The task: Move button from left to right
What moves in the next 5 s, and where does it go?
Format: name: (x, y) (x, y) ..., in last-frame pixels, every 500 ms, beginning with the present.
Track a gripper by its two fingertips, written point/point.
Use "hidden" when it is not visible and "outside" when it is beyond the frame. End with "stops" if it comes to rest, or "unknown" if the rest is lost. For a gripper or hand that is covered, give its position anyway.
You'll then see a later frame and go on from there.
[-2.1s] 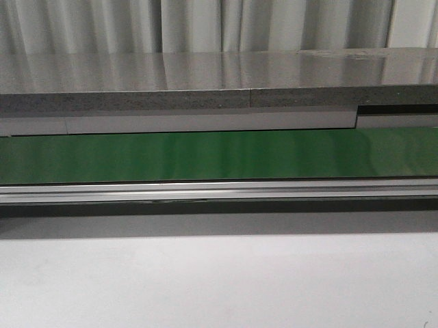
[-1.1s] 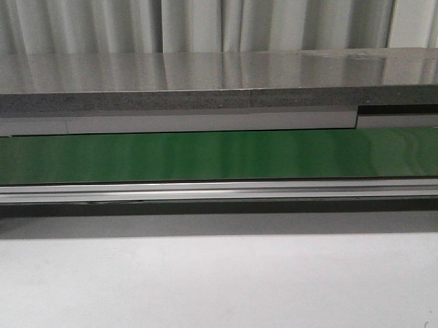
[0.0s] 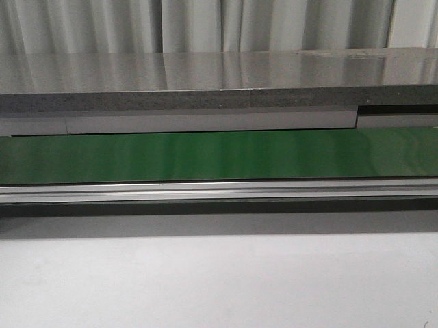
yellow-capped black push button: hidden hidden (1, 148) (19, 149) (46, 149) (77, 148) (108, 148) (141, 147) (172, 147) (202, 146) (231, 145)

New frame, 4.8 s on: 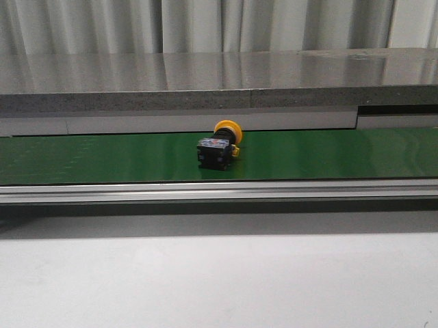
yellow-capped black push button: (220, 146) (248, 145) (275, 144) (303, 143) (331, 142) (358, 141) (372, 118) (402, 82) hidden hidden hidden
robot's right gripper: outside outside outside outside (350, 80)/(407, 94) (330, 121)/(379, 124) (346, 148)/(377, 148) (365, 82)/(397, 79) outside outside outside

